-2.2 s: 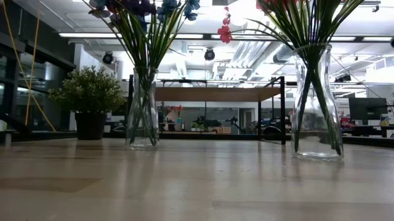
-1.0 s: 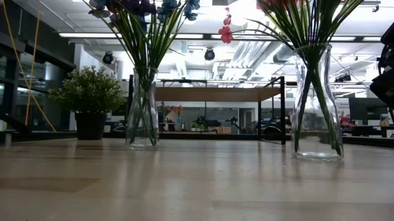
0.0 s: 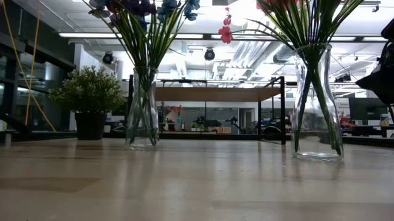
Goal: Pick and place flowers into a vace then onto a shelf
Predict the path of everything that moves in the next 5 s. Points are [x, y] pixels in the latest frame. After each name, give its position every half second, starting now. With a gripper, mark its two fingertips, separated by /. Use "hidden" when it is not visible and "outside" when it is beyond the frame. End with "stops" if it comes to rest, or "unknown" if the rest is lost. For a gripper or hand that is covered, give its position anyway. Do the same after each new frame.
glass vase with red flowers: [313, 69] [313, 69] [313, 69] [313, 69] [313, 69] [313, 69] [313, 69] [313, 69] [312, 69] [309, 66] [307, 50]
right gripper: [358, 80]/[355, 83] [356, 74]/[356, 78] [362, 55]/[354, 64] [375, 45]/[344, 84] [364, 35]/[337, 85] [356, 36]/[328, 80] [330, 67]/[309, 91] [308, 70]/[293, 92] [301, 69]/[291, 86] [298, 67]/[299, 78] [297, 41]/[298, 48]

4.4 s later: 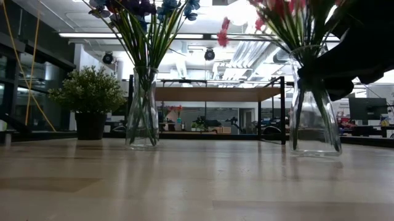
glass vase with red flowers: [310, 69] [307, 53] [305, 38] [297, 20] [280, 14] [260, 20] [249, 27] [240, 34] [241, 37] [242, 41] [243, 44]
right gripper: [298, 72]/[299, 84] [298, 47]/[298, 54] [297, 21]/[298, 24] [292, 0]/[294, 0] outside [250, 7]/[255, 14] [241, 27]/[246, 33] [233, 44]/[239, 49] [234, 47]/[240, 52] [235, 52]/[241, 57] [235, 57]/[241, 61]

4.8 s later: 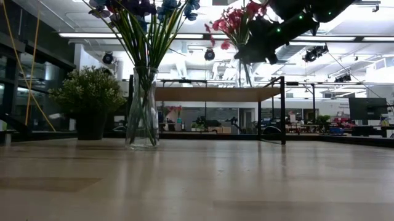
right gripper: [235, 57]/[241, 61] [236, 58]/[242, 62] [238, 59]/[244, 63] [240, 58]/[246, 63] [243, 57]/[249, 62] [246, 56]/[252, 61] [249, 52]/[256, 57] [258, 49]/[265, 55] [276, 41]/[282, 48] [293, 31]/[303, 40] [307, 18]/[331, 32]

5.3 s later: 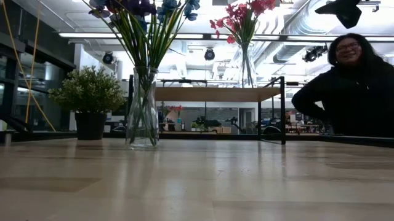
left gripper: outside outside outside outside [17, 23]/[27, 14] [62, 59]/[76, 47] [74, 69]/[92, 56] [70, 79]/[94, 69] [64, 92]/[96, 84] [65, 95]/[97, 87] [68, 95]/[102, 87]

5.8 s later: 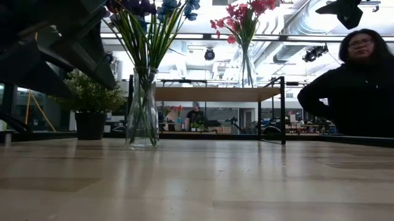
left gripper: [75, 98]/[114, 88] [69, 103]/[105, 98] [97, 91]/[135, 80] [102, 101]/[139, 90] [111, 99]/[145, 90] [118, 96]/[149, 91] [123, 93]/[154, 91] [124, 96]/[154, 94] [128, 95]/[157, 93] [132, 95]/[160, 91] [132, 95]/[159, 93]

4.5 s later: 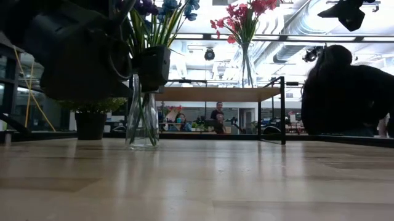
glass vase with blue and purple flowers: [144, 69] [144, 69] [141, 69] [144, 55] [148, 41] [152, 25] [157, 12] [161, 8] [164, 10] [166, 15] [168, 19]
left gripper: [132, 95]/[160, 91] [132, 95]/[159, 93] [130, 97]/[147, 95] [135, 72]/[152, 70] [139, 47]/[158, 45] outside outside outside outside outside outside

